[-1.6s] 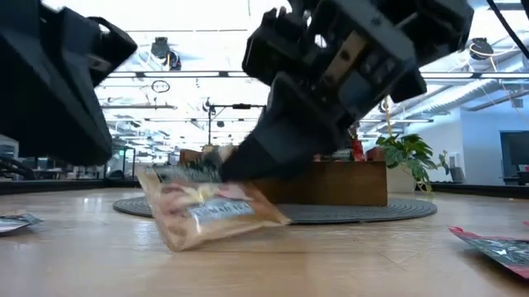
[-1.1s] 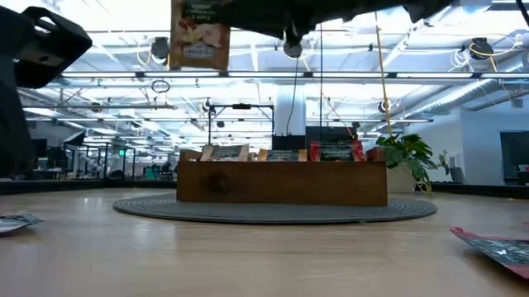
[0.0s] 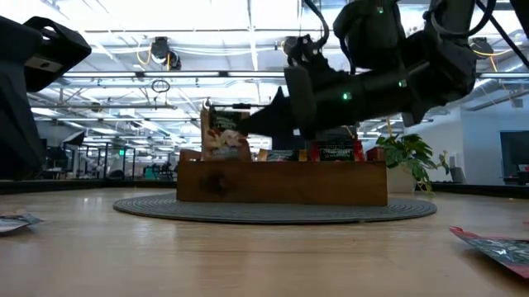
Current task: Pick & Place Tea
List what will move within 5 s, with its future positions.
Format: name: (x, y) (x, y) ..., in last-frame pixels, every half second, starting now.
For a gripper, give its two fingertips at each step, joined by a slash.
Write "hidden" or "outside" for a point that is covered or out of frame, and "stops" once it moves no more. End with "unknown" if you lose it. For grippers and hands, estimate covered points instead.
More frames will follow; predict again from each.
tan tea packet: (223, 139) (223, 146) (223, 147) (223, 140) (222, 153) (221, 157) (223, 158) (223, 158) (224, 162) (226, 165) (226, 168)
robot's left gripper: (68, 199)/(65, 201) (68, 199)/(65, 201) (68, 199)/(65, 201) (74, 198)/(71, 199) (76, 197)/(73, 198) (76, 197)/(73, 198) (76, 197)/(73, 198) (96, 191)/(94, 192) (97, 190)/(95, 191) (94, 190)/(92, 191) (135, 170)/(133, 171)
robot's right gripper: (240, 127)/(240, 127) (241, 130)/(241, 130) (246, 145)/(246, 145) (237, 130)/(237, 130) (244, 143)/(244, 143) (242, 144)/(247, 143) (231, 113)/(236, 113) (228, 110)/(228, 110) (224, 142)/(224, 142) (228, 105)/(228, 105) (330, 53)/(330, 53)

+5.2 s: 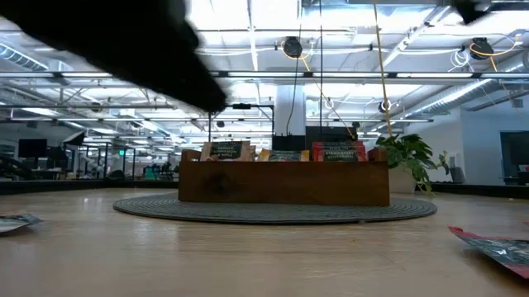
red strawberry tea packet: (527, 252) (527, 252) (527, 252) (520, 253) (510, 254) (471, 250) (357, 232) (403, 243) (416, 240) (409, 237) (393, 232)
robot's left gripper: (231, 133)/(230, 132) (368, 74)/(369, 73) (349, 84)/(349, 83) (349, 85)/(349, 84) (344, 136)/(344, 135) (344, 139)/(344, 138) (333, 153)/(333, 153) (311, 196)/(311, 196) (321, 254)/(321, 255) (322, 258)/(322, 259) (318, 213)/(324, 213)
robot's right gripper: outside outside outside outside outside outside (342, 250)/(342, 250) (435, 280)/(435, 280) outside (472, 290)/(472, 290) outside

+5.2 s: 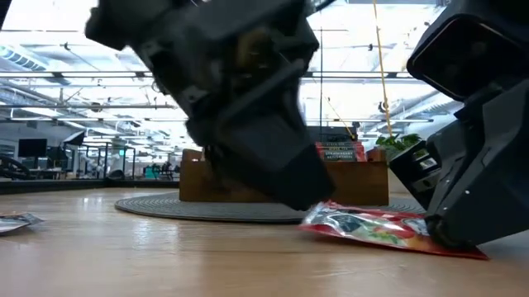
red strawberry tea packet: (388, 230) (378, 230) (368, 226) (357, 220) (355, 211) (364, 188) (369, 104) (373, 78) (377, 79) (374, 78) (365, 60)
wooden tea box: (283, 179) (282, 179) (273, 179) (260, 179) (252, 179) stops
round grey placemat: (275, 208) (272, 208) (261, 210) (244, 211) (234, 212) stops
robot's left gripper: (318, 209)/(336, 204) (297, 227)/(328, 215) (294, 233)/(316, 225) (316, 218)/(337, 208) (334, 201)/(344, 196) (357, 164)/(357, 163) (341, 84)/(341, 84) (349, 62)/(350, 62) (354, 65)/(354, 64) (362, 64)/(362, 64) (356, 35)/(363, 26)
robot's right gripper: outside outside outside outside outside (440, 281)/(440, 281) outside/(452, 10) (415, 33)/(378, 72) (395, 34)/(364, 75) (381, 54)/(373, 63) (382, 62)/(382, 62)

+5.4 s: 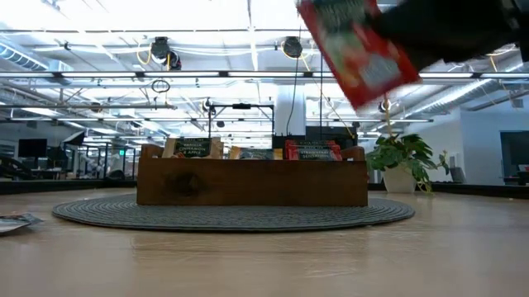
red strawberry tea packet: (358, 45) (332, 81) (310, 121) (314, 135) (314, 146) (314, 150) (314, 151) (315, 151) (315, 151) (318, 149) (323, 145)
robot's left gripper: outside outside (228, 25)/(227, 23) (226, 24)/(224, 22) (228, 24)/(225, 21) (228, 25)/(226, 22) (228, 25)/(226, 23) (218, 32)/(213, 29) (221, 34)/(217, 31) (224, 39)/(220, 36) (215, 65)/(211, 63)
robot's right gripper: (366, 30)/(366, 30) (340, 33)/(340, 33) (316, 101)/(316, 101) (323, 121)/(323, 121) (327, 136)/(327, 136) (328, 119)/(331, 124) (318, 102)/(318, 105) (313, 105)/(310, 107) (321, 121)/(318, 122) (313, 121)/(313, 121) (322, 113)/(322, 113)

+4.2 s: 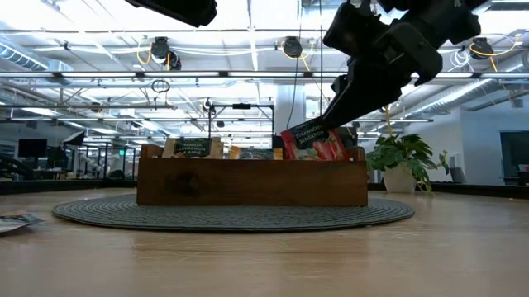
red strawberry tea packet: (316, 151) (320, 148) (325, 144) (320, 157) (318, 165) stops
tan tea packet: (2, 224) (2, 224) (2, 224) (2, 224) (2, 224) (2, 224) (8, 218) (18, 210) (33, 206) (62, 214) (76, 207)
robot's left gripper: (224, 39)/(220, 36) (216, 59)/(212, 57) (215, 66)/(211, 63) (231, 62)/(228, 60) (222, 64)/(218, 61) (220, 62)/(216, 60) (203, 43)/(196, 42) (7, 154)/outside outside (4, 236)/outside (55, 224)/(50, 230)
robot's right gripper: (321, 123)/(318, 125) (311, 118)/(311, 118) (338, 115)/(338, 115) (326, 125)/(326, 125) (322, 139)/(322, 139) (326, 116)/(325, 118) outside (389, 37)/(387, 38) (388, 34)/(387, 34) (387, 55)/(386, 56) (313, 77)/(312, 77)

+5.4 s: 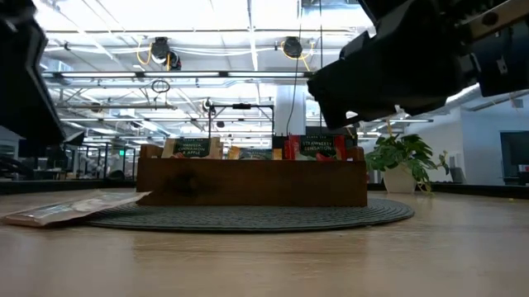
tan tea packet: (192, 167) (197, 167) (201, 167) (203, 167) (200, 168) (197, 168) (194, 168) hidden (194, 168) stops
red strawberry tea packet: (317, 166) (322, 166) (328, 166) hidden hidden hidden hidden (311, 167) stops
tan tea packet: (74, 208) (89, 214) (109, 224) (117, 223) (123, 222) (127, 223) (125, 218) (132, 184) (203, 75) (204, 107) (203, 124)
wooden tea box: (252, 179) (257, 179) (264, 179) (266, 179) (261, 179) (255, 179) stops
round grey placemat: (234, 212) (241, 212) (246, 215) (249, 214) (240, 213) (232, 211) stops
robot's left gripper: (78, 155)/(78, 159) (110, 228)/(110, 233) (132, 241)/(130, 246) (148, 231)/(147, 236) (143, 244)/(142, 249) (146, 246)/(145, 251) (153, 245)/(152, 251) (151, 143)/(149, 144) (73, 120)/(66, 119) (68, 125)/(61, 124) (68, 125)/(61, 125)
robot's right gripper: (309, 93)/(308, 93) (325, 136)/(324, 136) (321, 146)/(320, 146) (235, 195)/(232, 200) (202, 209)/(209, 211) (203, 216)/(209, 219) (208, 221)/(208, 221) (207, 151)/(207, 151) (236, 48)/(236, 48) (228, 80)/(228, 80) (223, 108)/(223, 108)

